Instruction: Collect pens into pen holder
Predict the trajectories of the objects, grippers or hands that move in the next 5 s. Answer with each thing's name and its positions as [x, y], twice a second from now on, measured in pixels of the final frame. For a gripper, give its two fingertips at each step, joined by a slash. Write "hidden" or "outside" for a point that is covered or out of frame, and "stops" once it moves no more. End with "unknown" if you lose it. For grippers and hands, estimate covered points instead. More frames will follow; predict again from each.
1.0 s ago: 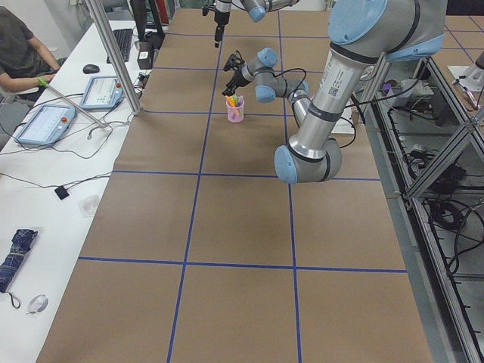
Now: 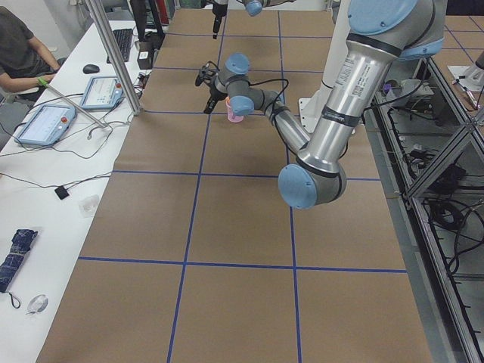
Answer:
robot's left gripper: [205, 113]/[211, 102] [182, 170]/[192, 157] [184, 206]/[190, 188] [194, 235]/[198, 210] [221, 263]/[226, 237] [217, 258]/[223, 232] [214, 252]/[218, 226] stops
robot's right gripper: [215, 40]/[218, 33] [218, 23]/[219, 16] [226, 17]/[226, 11] [230, 17]/[230, 11] [233, 18]/[234, 13] [233, 18]/[234, 13] [229, 17]/[230, 11] stops

